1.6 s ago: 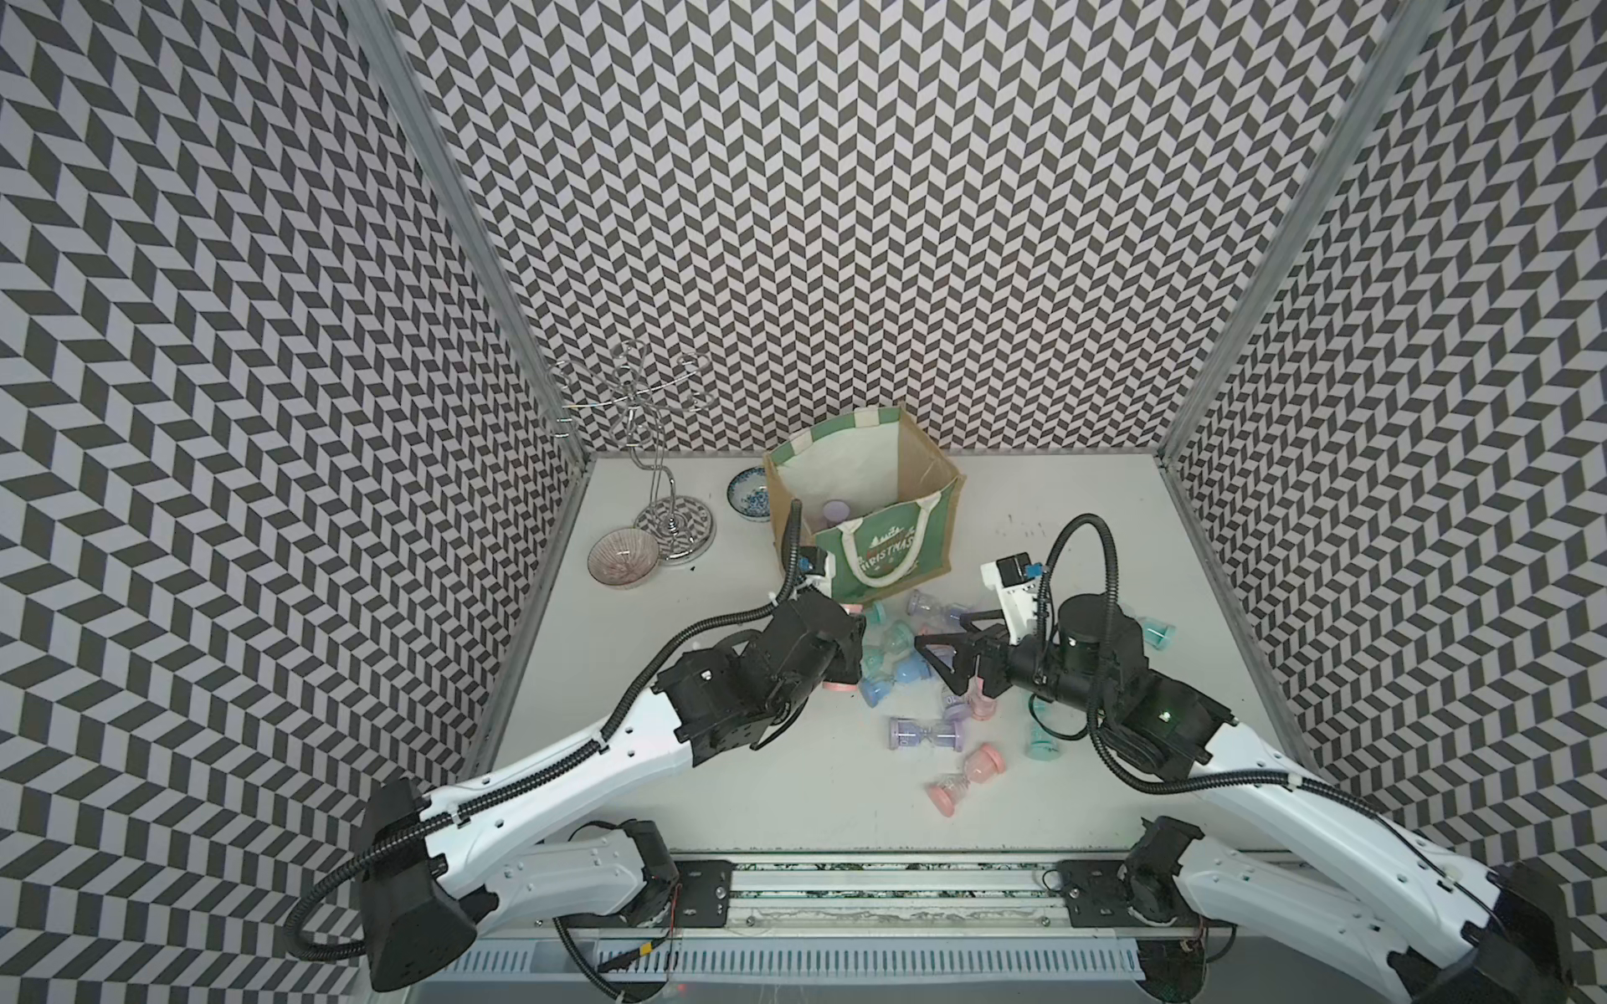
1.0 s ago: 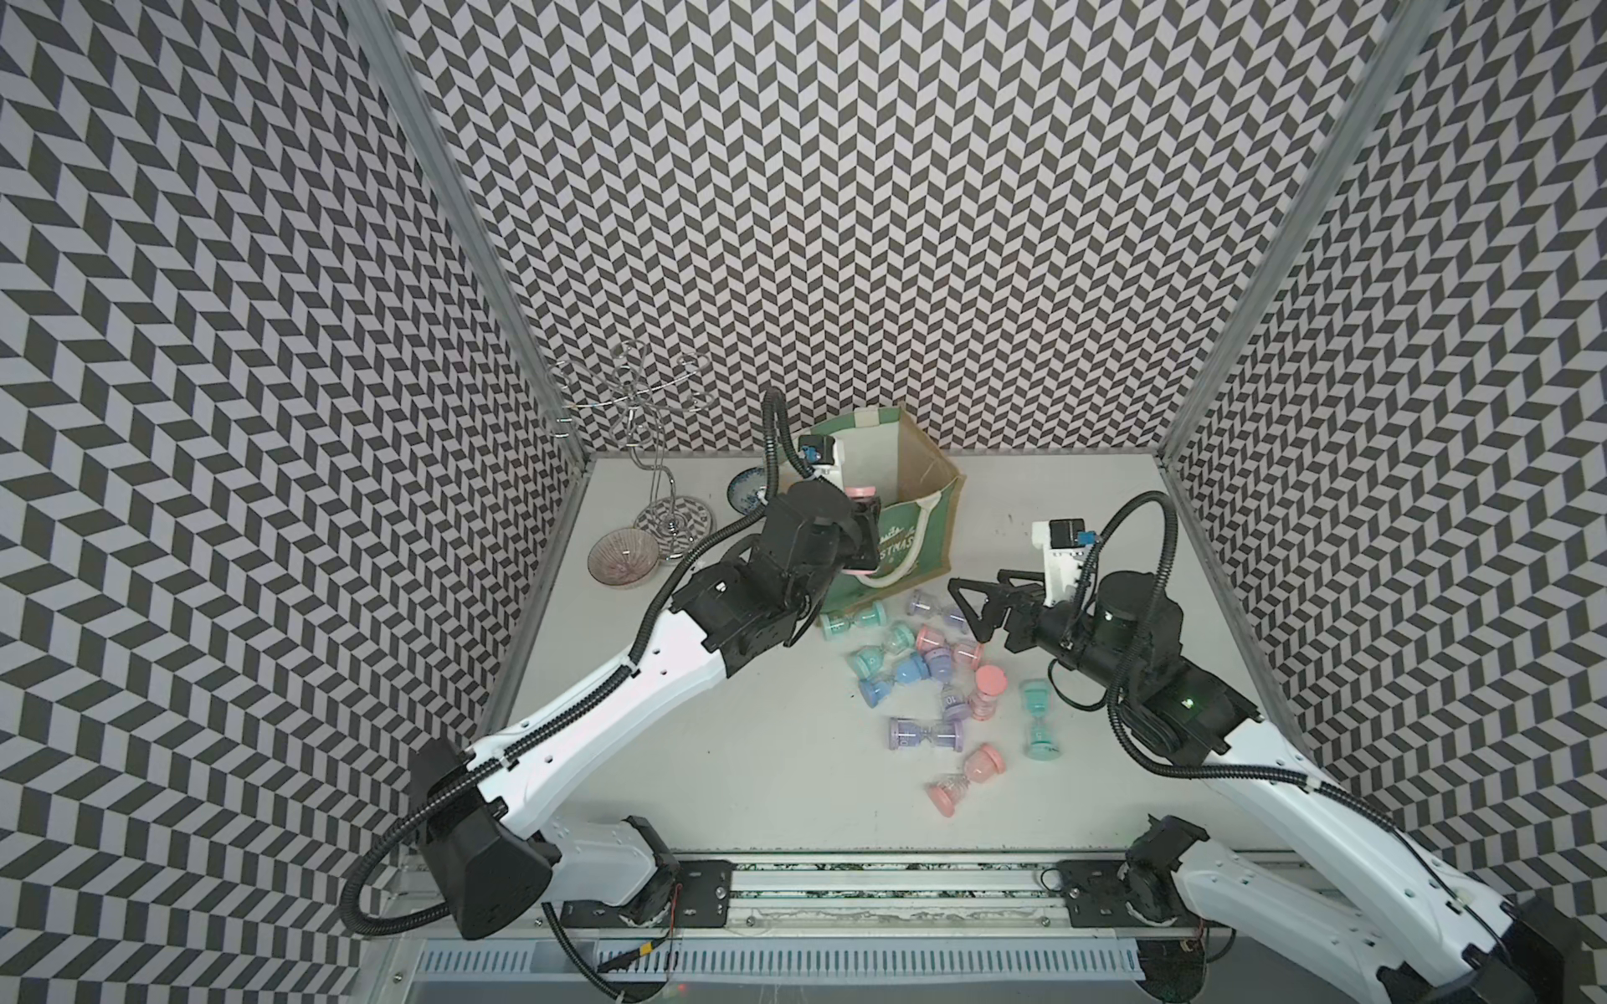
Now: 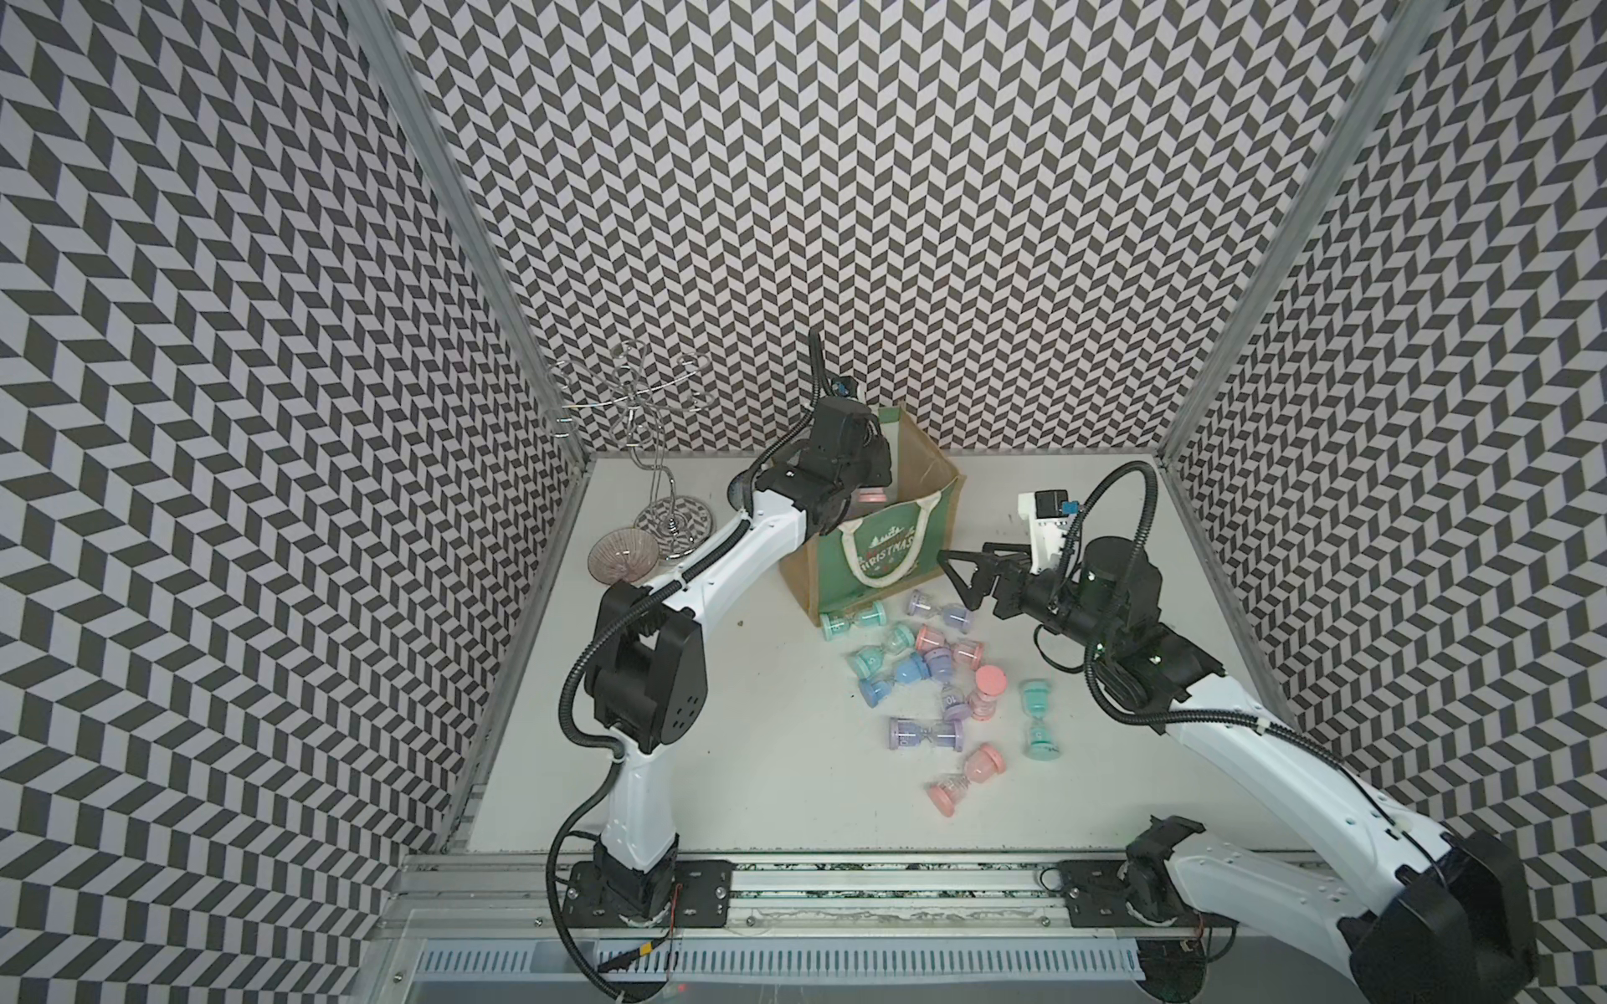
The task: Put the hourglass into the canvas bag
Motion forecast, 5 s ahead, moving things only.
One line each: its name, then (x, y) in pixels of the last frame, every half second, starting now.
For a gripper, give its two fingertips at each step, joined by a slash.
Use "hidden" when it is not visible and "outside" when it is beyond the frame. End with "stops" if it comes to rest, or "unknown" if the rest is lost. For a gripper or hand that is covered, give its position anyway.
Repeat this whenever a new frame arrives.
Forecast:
robot's left gripper: (863, 447)/(883, 446) (878, 471)/(897, 470) (881, 478)/(899, 477) (876, 479)/(903, 478) (865, 446)/(901, 445) (865, 471)/(908, 477) (885, 551)/(930, 574) (921, 645)/(958, 692) (953, 668)/(982, 720) (975, 665)/(1003, 714) (986, 664)/(1009, 702)
robot's right gripper: (940, 553)/(983, 547) (939, 551)/(980, 546) (941, 549)/(983, 544) (947, 544)/(989, 541) (954, 545)/(996, 542) (966, 559)/(1010, 561) (986, 587)/(1033, 592) (996, 628)/(1045, 636) (1000, 648)/(1049, 659) stops

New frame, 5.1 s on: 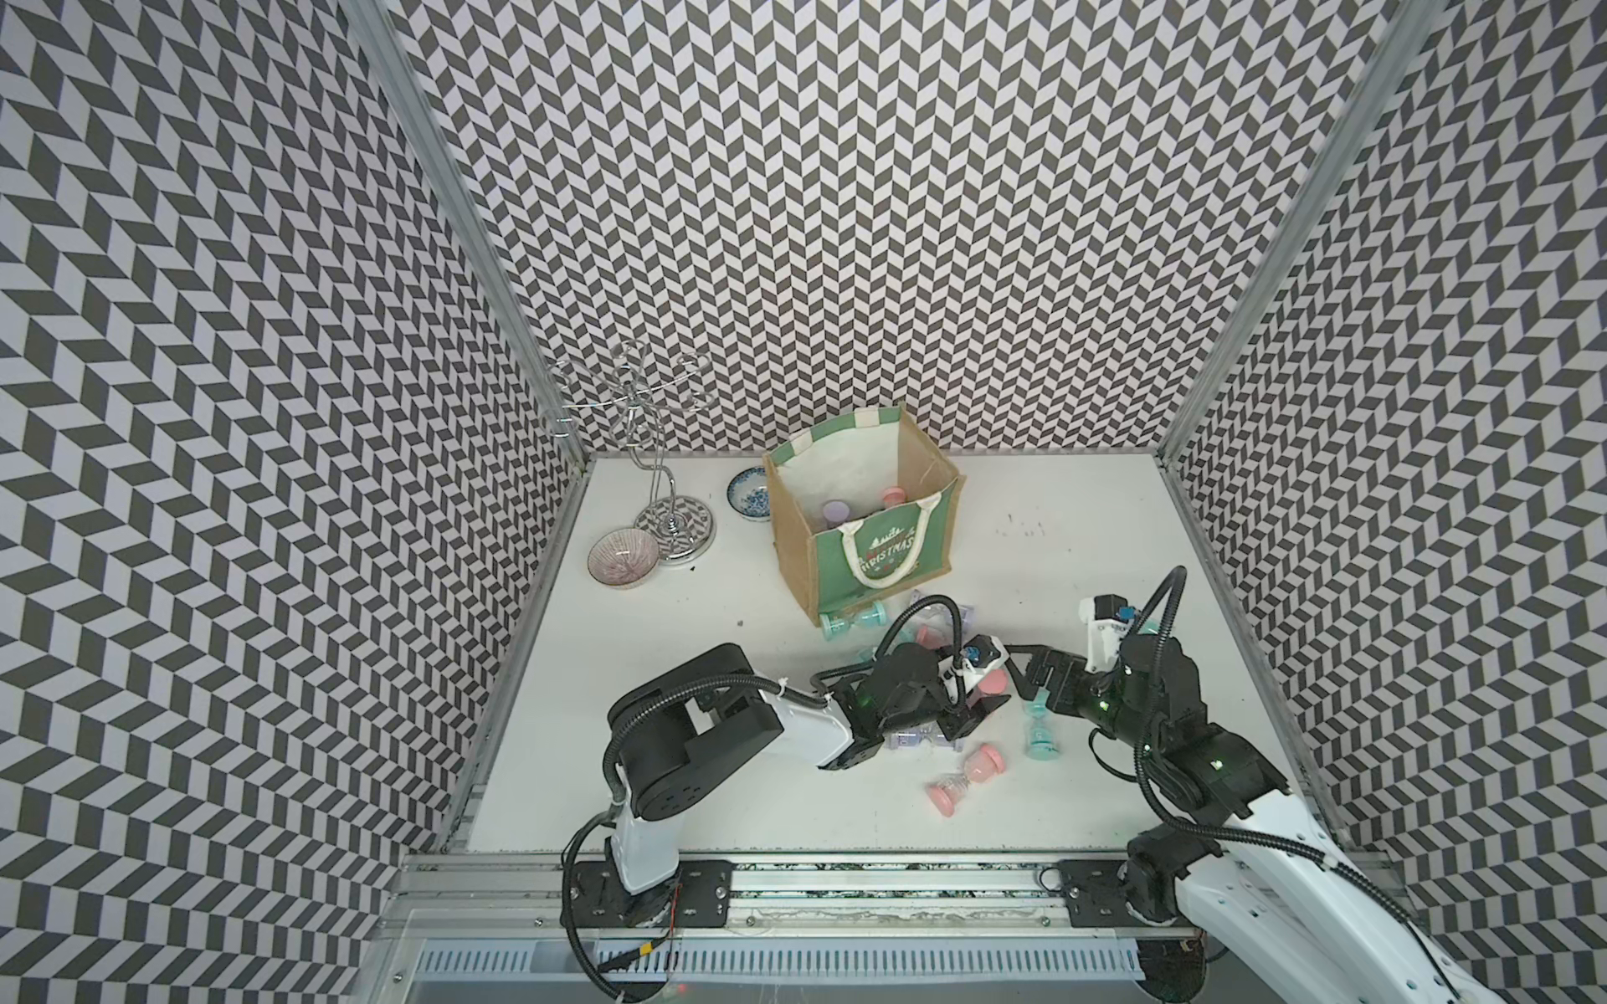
pink hourglass: (987, 690) (987, 677) (987, 663) (963, 635) (906, 578) (869, 527) (848, 489) (840, 475) (849, 497) hidden hidden
robot's left gripper: (988, 664)/(1009, 699) (993, 667)/(1008, 693) (1001, 651)/(1017, 675) (968, 607)/(989, 630) (907, 544)/(933, 561) (848, 483)/(876, 493) (842, 414)/(869, 420) (835, 452)/(858, 458) (842, 460)/(864, 466) (864, 468)/(884, 474) (865, 483)/(888, 490)
robot's right gripper: (1004, 649)/(1054, 661) (1007, 647)/(1057, 660) (1013, 643)/(1063, 656) (1006, 619)/(1050, 619) (977, 604)/(1007, 594) (913, 622)/(940, 595) (899, 588)/(934, 554) (897, 583)/(936, 550) (899, 578)/(940, 548) stops

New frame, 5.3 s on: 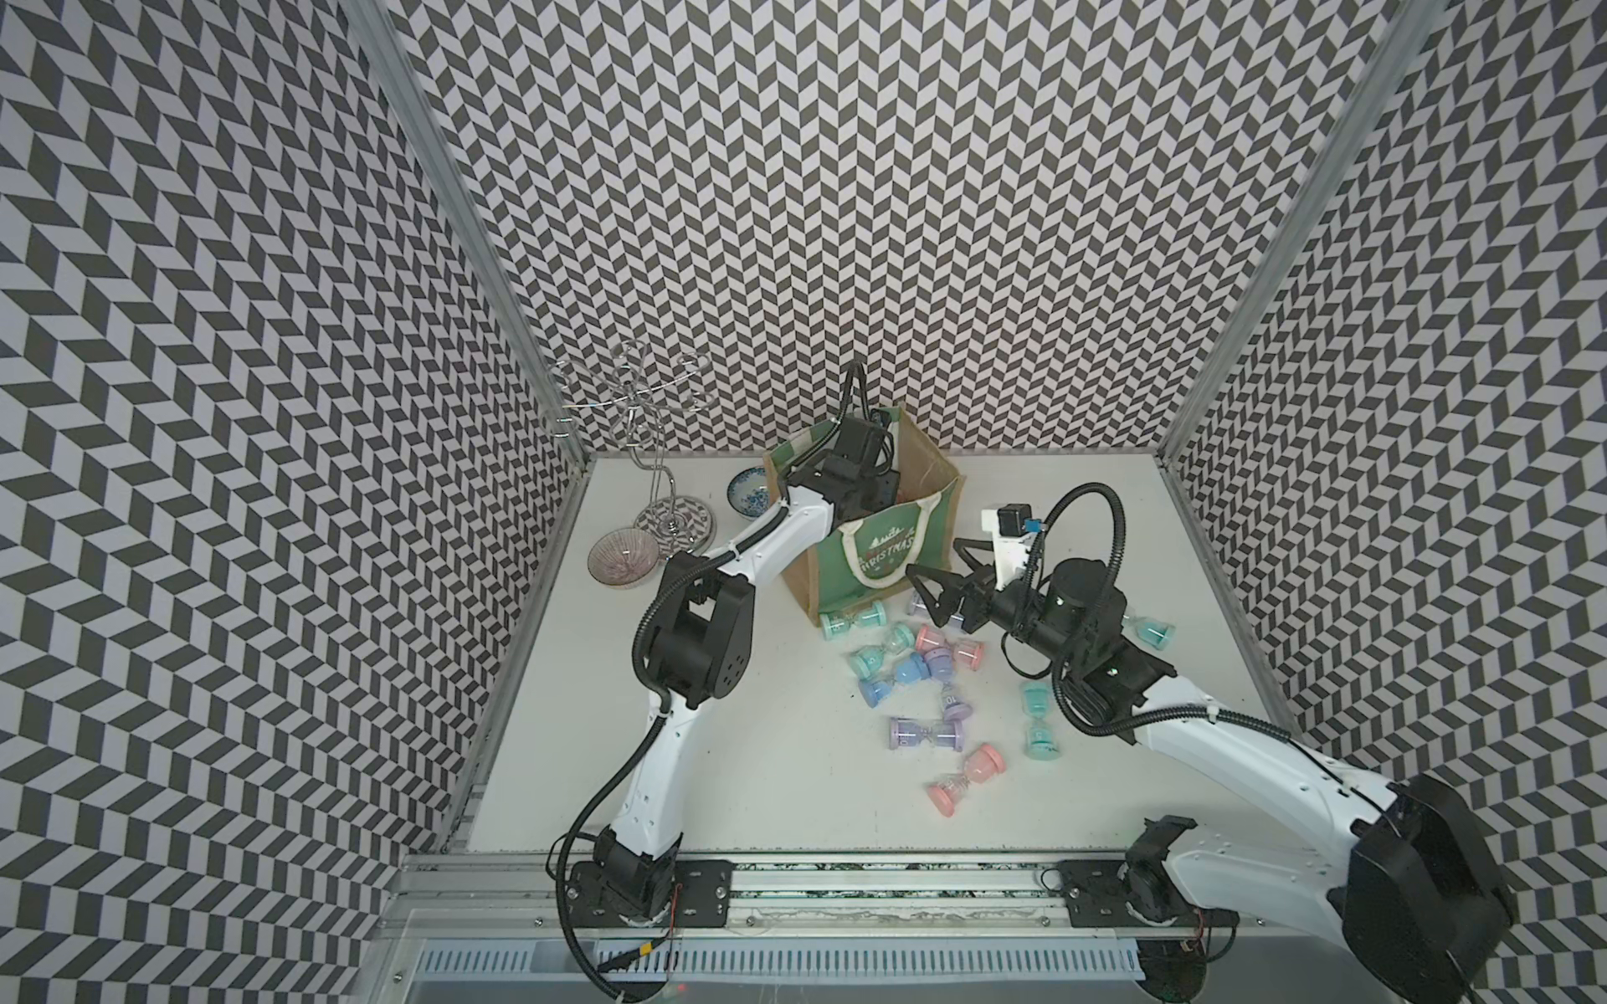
blue hourglass: (894, 678) (894, 678) (894, 678) (894, 678) (894, 678) (894, 678) (895, 677) (899, 675) (898, 671) (896, 663) (895, 639)
robot's left gripper: (863, 475)/(894, 484) (857, 431)/(897, 442) (837, 477)/(880, 491) (864, 592)/(906, 614) (864, 658)/(905, 680) (862, 679)/(902, 701) (864, 675)/(903, 695) (870, 679)/(902, 695) (871, 685)/(897, 697) (872, 681)/(896, 692) (876, 660)/(900, 670)
robot's right gripper: (907, 567)/(952, 543) (923, 571)/(968, 553) (933, 596)/(978, 581) (935, 640)/(978, 627) (945, 685)/(986, 673) (947, 681)/(988, 669) (947, 678)/(988, 666) (947, 676)/(990, 665) (947, 675)/(990, 665) (948, 674)/(991, 664) (947, 662)/(990, 652)

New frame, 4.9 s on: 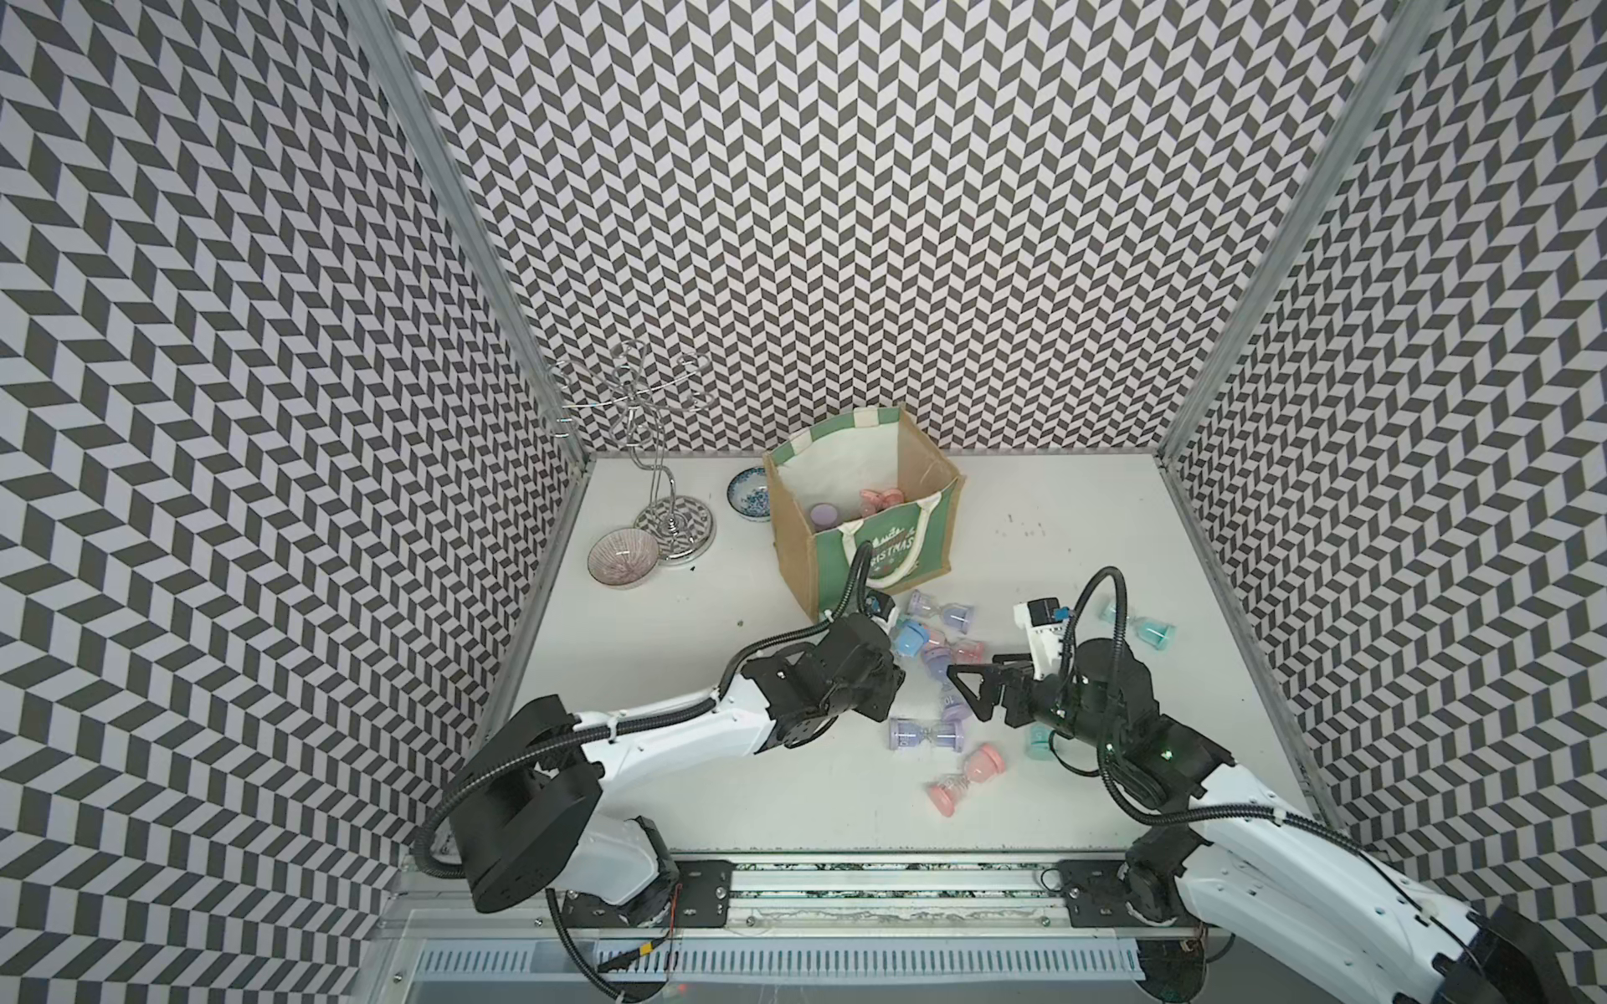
blue hourglass: (894, 653) (897, 585) (893, 530) (878, 493) (864, 457) hidden hidden hidden hidden hidden hidden
robot's left gripper: (876, 665)/(900, 676) (877, 618)/(903, 629) (853, 521)/(881, 527) (840, 467)/(867, 473) (837, 469)/(860, 475) (835, 499)/(857, 505) (832, 493)/(864, 503) (824, 446)/(862, 454) (825, 476)/(867, 486) (850, 554)/(892, 572) (851, 629)/(891, 646)
robot's right gripper: (948, 670)/(991, 660) (946, 637)/(984, 626) (944, 600)/(979, 587) (932, 569)/(970, 561) (931, 564)/(971, 560) (939, 556)/(979, 555) (943, 554)/(982, 552) (939, 567)/(976, 564) (933, 607)/(970, 601) (933, 657)/(968, 643) (935, 675)/(969, 656)

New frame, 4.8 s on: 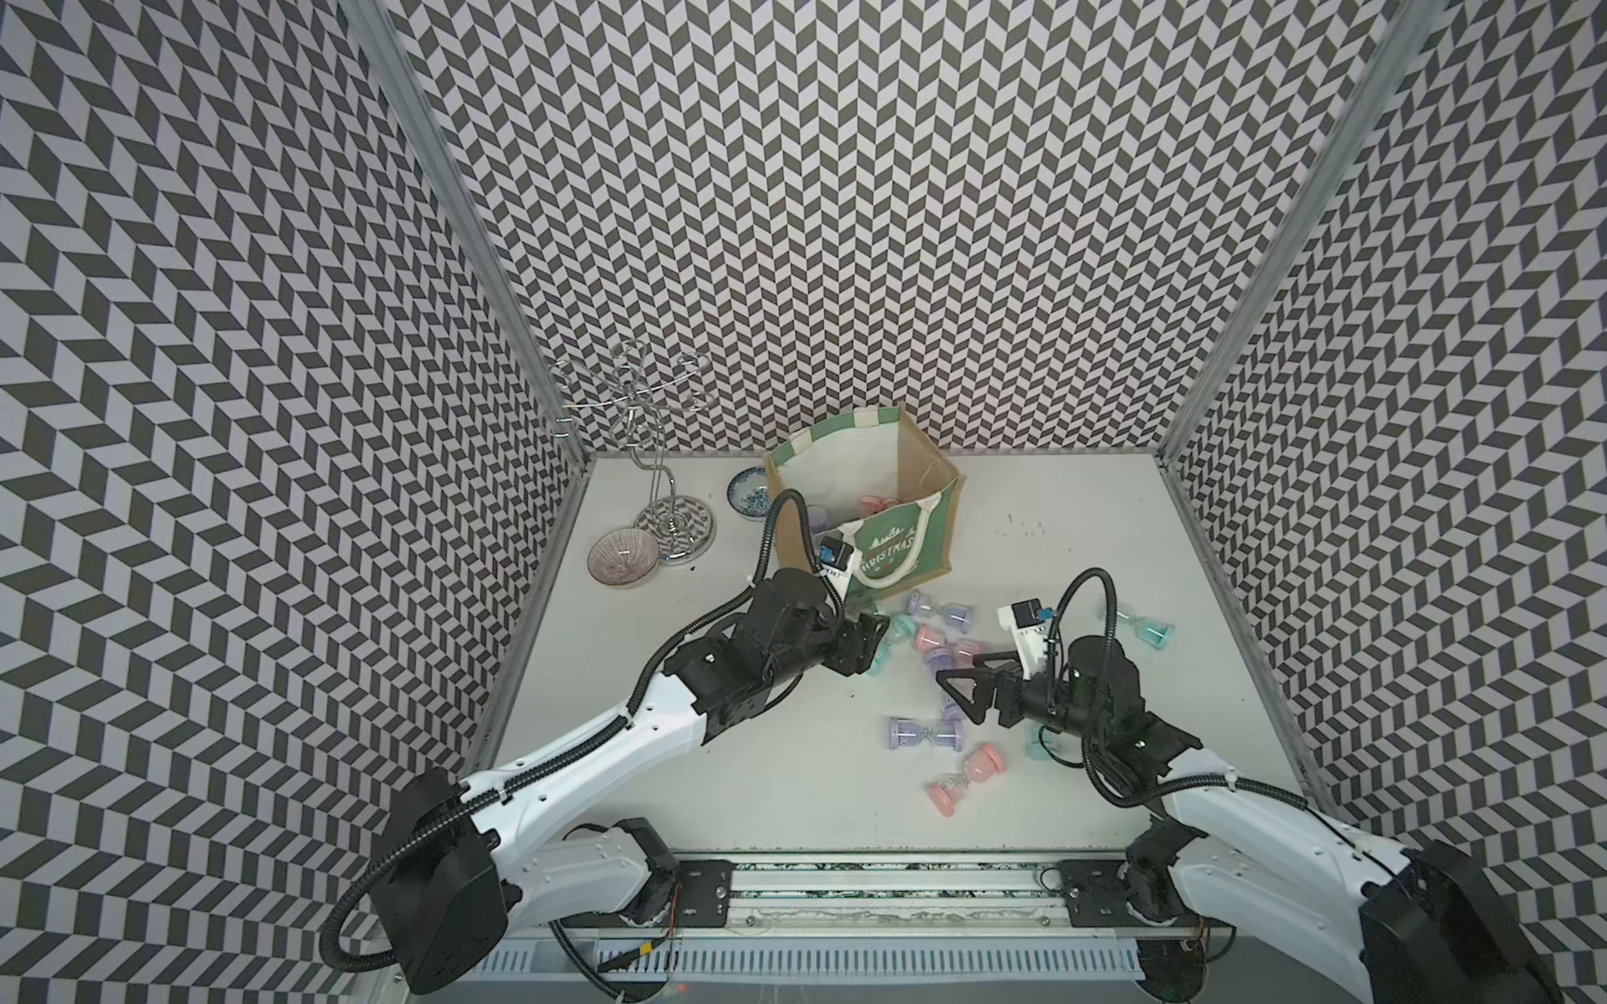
large teal hourglass: (884, 645) (884, 645) (885, 643) (886, 640) (885, 642) (882, 644) (885, 625) (889, 569) (879, 500) (864, 469) hidden
robot's left gripper: (847, 605)/(888, 622) (850, 648)/(890, 664) (848, 654)/(889, 670) (858, 651)/(892, 664) (870, 660)/(892, 670) (870, 660)/(891, 670) (861, 650)/(883, 660) (873, 590)/(897, 601) (851, 510)/(876, 517) (843, 469)/(866, 475) (835, 473)/(855, 478)
robot's right gripper: (936, 677)/(971, 661) (932, 676)/(966, 653) (928, 679)/(961, 653) (928, 676)/(961, 650) (930, 672)/(965, 646) (932, 673)/(968, 648) (936, 675)/(972, 649) (935, 634)/(968, 611) (936, 582)/(973, 568) (929, 557)/(968, 544) (926, 552)/(966, 540)

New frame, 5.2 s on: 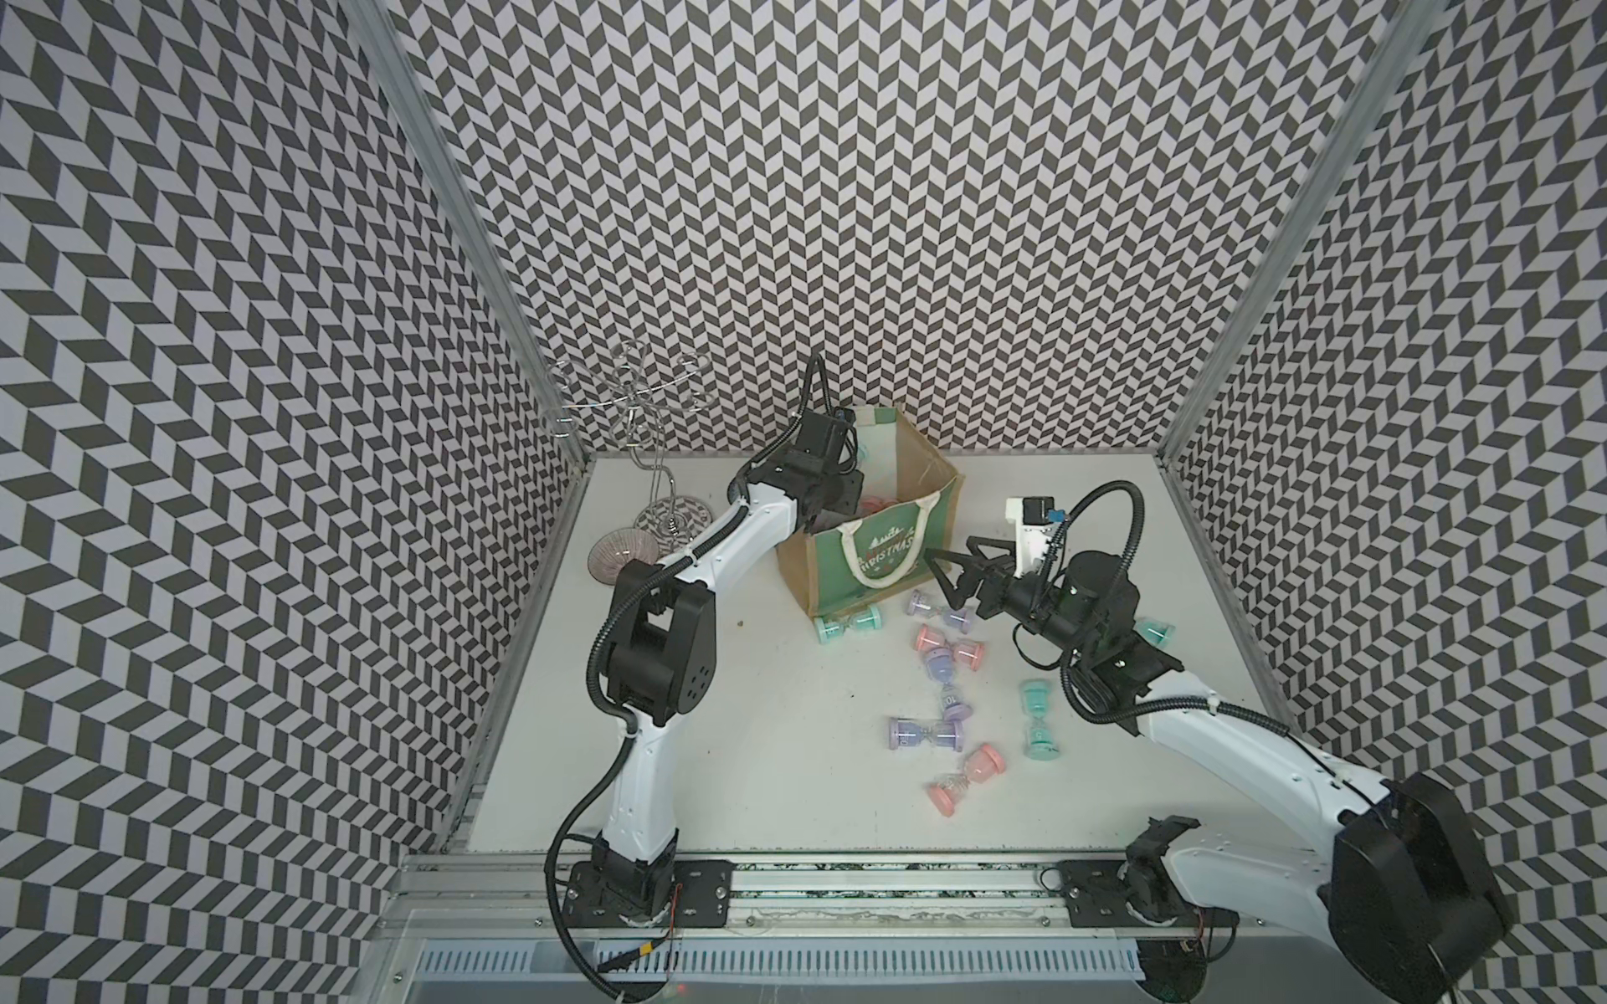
small teal hourglass: (849, 625) (849, 625) (849, 625) (849, 625) (849, 625) (849, 625) (850, 625) (858, 625) (866, 625) (875, 623) (881, 621)
robot's left gripper: (833, 480)/(852, 485) (832, 497)/(853, 503) (828, 493)/(855, 502) (821, 452)/(857, 461) (804, 481)/(844, 490) (796, 560)/(835, 567) (799, 612)/(835, 614) (807, 615)/(841, 615) (822, 628)/(855, 629) (855, 649)/(887, 654) (842, 631)/(879, 640)
robot's right gripper: (927, 551)/(967, 540) (927, 551)/(967, 540) (927, 552)/(967, 541) (927, 561)/(965, 549) (926, 591)/(961, 579) (926, 646)/(960, 634) (921, 650)/(954, 637) (920, 651)/(953, 637) (921, 649)/(954, 636) (925, 647)/(960, 633) (938, 634)/(972, 619)

